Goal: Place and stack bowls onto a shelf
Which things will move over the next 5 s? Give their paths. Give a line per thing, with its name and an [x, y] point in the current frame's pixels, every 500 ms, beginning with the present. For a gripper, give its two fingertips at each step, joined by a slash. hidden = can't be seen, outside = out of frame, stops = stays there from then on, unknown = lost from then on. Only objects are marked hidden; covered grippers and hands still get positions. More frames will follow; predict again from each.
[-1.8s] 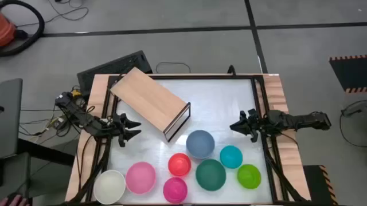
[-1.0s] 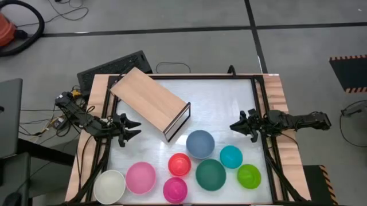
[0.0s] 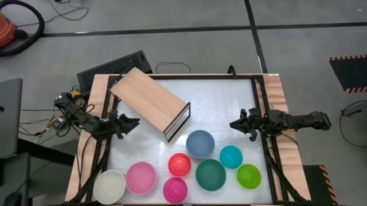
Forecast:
large slate blue bowl: [200, 144] [200, 144] [200, 144] [200, 144] [200, 144] [202, 145] [196, 137] [184, 122] [172, 107] [167, 103] [165, 102]
robot's left gripper: [140, 120]/[139, 124] [121, 102]/[113, 104] [104, 81]/[96, 84] [112, 82]/[110, 84] [115, 87]/[113, 91] [116, 88]/[114, 91] [116, 88]/[114, 92] [117, 89]/[115, 93] [117, 89]/[115, 92] [118, 90]/[116, 93] [120, 96]/[118, 100]
robot's right gripper: [230, 126]/[229, 124] [230, 120]/[230, 119] [256, 96]/[254, 94] [231, 115]/[232, 114] [213, 136]/[218, 132] [210, 139]/[214, 136] [209, 121]/[209, 121] [188, 86]/[188, 86] [178, 98]/[178, 98] [176, 99]/[179, 97] [179, 93]/[183, 90]

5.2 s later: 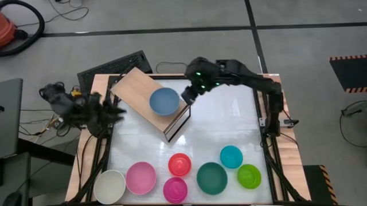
large dark green bowl: [212, 178] [212, 178] [212, 178] [212, 179] [212, 180] [209, 178] [205, 176] [192, 151] [179, 126] [167, 100] [167, 101]
robot's left gripper: [128, 113]/[125, 120] [130, 148]/[133, 155] [132, 153]/[134, 161] [134, 156]/[136, 163] [132, 157]/[130, 165] [131, 146]/[127, 153] [131, 146]/[127, 153] [131, 146]/[127, 153] [132, 143]/[129, 150] stops
robot's right gripper: [183, 95]/[186, 92] [188, 105]/[191, 101] [198, 111]/[200, 106] [202, 142]/[201, 136] [207, 170]/[206, 164] [206, 167]/[205, 158] [206, 159]/[206, 159] [193, 123]/[193, 123] [178, 87]/[178, 87] [178, 92]/[178, 92] [176, 93]/[180, 90]

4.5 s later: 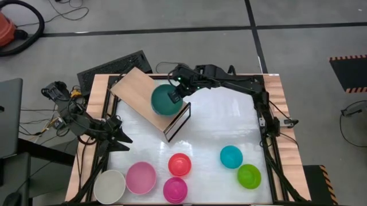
large light pink bowl: [141, 177] [141, 177] [141, 177] [141, 177] [141, 177] [140, 174] [146, 172] [168, 160] [185, 154] [193, 152] [170, 162]
robot's left gripper: [132, 143]/[129, 149] [132, 143]/[129, 149] [132, 145]/[130, 152] [135, 154]/[135, 163] [137, 156]/[136, 165] [135, 160]/[135, 162] [144, 156]/[144, 156] [165, 142]/[165, 142] [185, 138]/[185, 138] [192, 137]/[192, 137] [182, 146]/[182, 146]
robot's right gripper: [178, 92]/[178, 92] [176, 93]/[180, 90] [176, 105]/[180, 102] [179, 125]/[182, 121] [178, 134]/[181, 128] [179, 137]/[182, 132] [186, 133]/[190, 129] [200, 144]/[204, 140] [210, 161]/[214, 158] [214, 168]/[218, 165] [214, 168]/[218, 164]

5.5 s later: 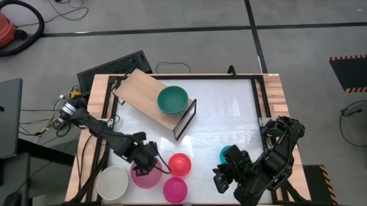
large light pink bowl: [146, 173] [158, 172] [160, 170] [162, 168] [163, 167] [163, 167] [163, 167] [163, 167] [164, 166] [166, 160] [172, 139]
small red bowl: [179, 165] [183, 163] [190, 161] [197, 158] [202, 157] stops
robot's left gripper: [147, 156]/[147, 156] [157, 157]/[157, 157] [172, 148]/[172, 148] [157, 152]/[157, 152] [161, 151]/[163, 156] [152, 144]/[154, 151] [140, 130]/[141, 136] [138, 129]/[139, 135] stops
robot's right gripper: [214, 169]/[218, 165] [214, 169]/[218, 166] [212, 166]/[216, 162] [208, 164]/[212, 160] [198, 167]/[204, 161] [192, 162]/[199, 157] [179, 158]/[186, 155] [175, 165]/[182, 162] [180, 162]/[181, 162] [174, 160]/[174, 159] [188, 127]/[189, 127]

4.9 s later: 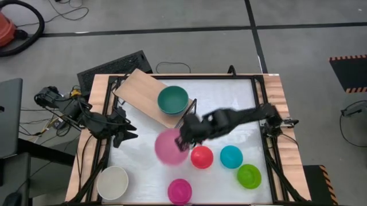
large light pink bowl: [171, 147] [172, 105] [175, 95] [176, 96] stops
robot's left gripper: [137, 130]/[138, 136] [136, 125]/[138, 131] [136, 123]/[138, 129] [136, 122]/[138, 128] [136, 123]/[138, 128] [136, 122]/[138, 128] [136, 122]/[138, 127] [136, 121]/[138, 127] [123, 151]/[121, 159] [118, 164]/[115, 172] [118, 164]/[117, 167]
robot's right gripper: [185, 138]/[186, 138] [189, 94]/[189, 94] [190, 88]/[191, 88] [189, 90]/[190, 90] [185, 90]/[189, 88] [186, 85]/[190, 84] [186, 87]/[187, 86] [187, 84]/[187, 84] [185, 91]/[186, 90] [187, 92]/[187, 92] [186, 98]/[187, 97]

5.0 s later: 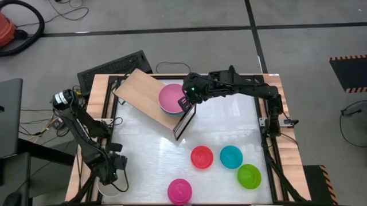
large white bowl: [112, 181] [142, 171] [158, 167] [167, 164] [171, 163] [171, 163] [173, 163] [176, 162] [179, 158] stops
robot's left gripper: [118, 164]/[117, 167] [140, 156]/[140, 156] [160, 151]/[160, 151] [162, 151]/[163, 154] [162, 150]/[165, 157] [155, 138]/[157, 145] [149, 128]/[151, 135] stops
robot's right gripper: [186, 98]/[187, 97] [194, 128]/[195, 127] [201, 142]/[202, 141] [201, 145]/[203, 143] [193, 149]/[198, 144] [186, 150]/[191, 147] [184, 154]/[188, 151] [184, 156]/[186, 154] [180, 160]/[182, 157] [197, 146]/[199, 143] [190, 145]/[195, 139]

